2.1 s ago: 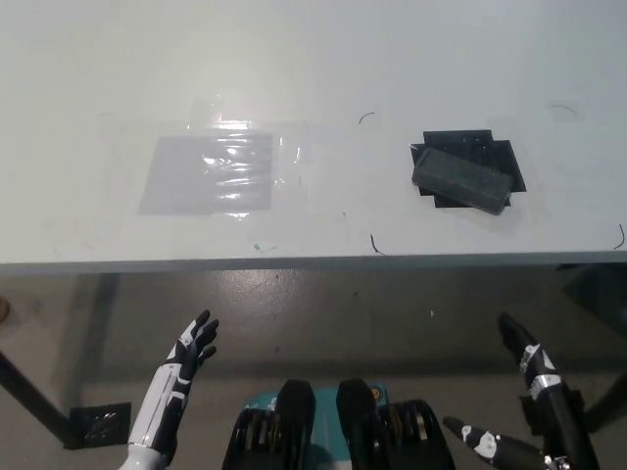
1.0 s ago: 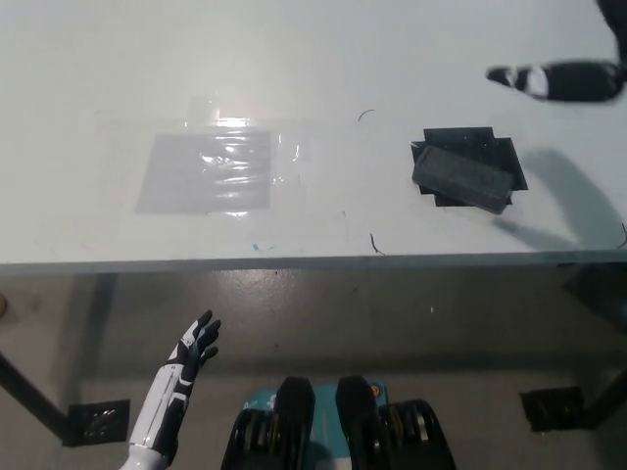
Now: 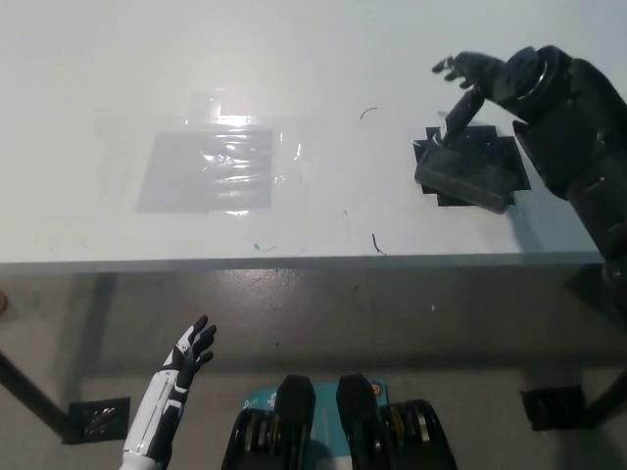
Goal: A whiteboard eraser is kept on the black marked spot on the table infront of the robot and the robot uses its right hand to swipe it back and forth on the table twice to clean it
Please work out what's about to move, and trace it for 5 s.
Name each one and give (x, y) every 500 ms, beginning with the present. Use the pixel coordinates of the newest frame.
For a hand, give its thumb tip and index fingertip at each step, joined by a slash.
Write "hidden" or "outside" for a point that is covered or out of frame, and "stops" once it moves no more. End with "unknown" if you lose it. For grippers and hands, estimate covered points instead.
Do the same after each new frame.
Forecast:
dark grey whiteboard eraser: (464, 179) (464, 179) (464, 179) (464, 179) (464, 179) (464, 179) (464, 167) (445, 161) (415, 162) (300, 190) (303, 193)
left robot hand: (190, 351)/(205, 317) (190, 356)/(205, 323) (190, 356)/(206, 323) (190, 359)/(206, 325) (190, 361)/(206, 328) (190, 361)/(206, 328) (190, 355)/(206, 322) (191, 350)/(207, 316) (192, 346)/(207, 312) (167, 337)/(179, 303) (142, 349)/(152, 313)
right robot hand: (438, 141)/(434, 70) (444, 143)/(438, 78) (447, 143)/(438, 79) (458, 174)/(448, 113) (465, 205)/(460, 141) (467, 205)/(466, 138) (457, 185)/(468, 129) (431, 179)/(450, 123) (400, 183)/(420, 117) (289, 213)/(302, 142) (292, 216)/(301, 146)

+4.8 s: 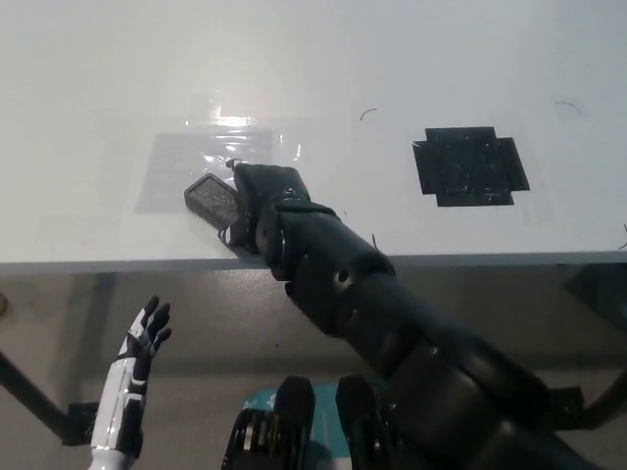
dark grey whiteboard eraser: (232, 213) (409, 163) (538, 161) (605, 164) (591, 159) (531, 156) (499, 156) (468, 157) (444, 164) (447, 167) (449, 167)
left robot hand: (146, 334)/(156, 299) (137, 372)/(147, 335) (134, 390)/(144, 355) (135, 384)/(145, 348) (137, 381)/(146, 346) (138, 379)/(148, 343) (138, 377)/(148, 342) (138, 373)/(148, 338) (138, 371)/(149, 336) (138, 373)/(149, 338) (140, 380)/(151, 345)
right robot hand: (222, 238)/(229, 164) (397, 184)/(409, 120) (520, 182)/(545, 119) (587, 187)/(617, 122) (573, 182)/(604, 119) (516, 178)/(538, 122) (484, 177)/(501, 125) (458, 181)/(475, 127) (436, 193)/(451, 126) (463, 153)/(493, 79) (483, 82)/(544, 0)

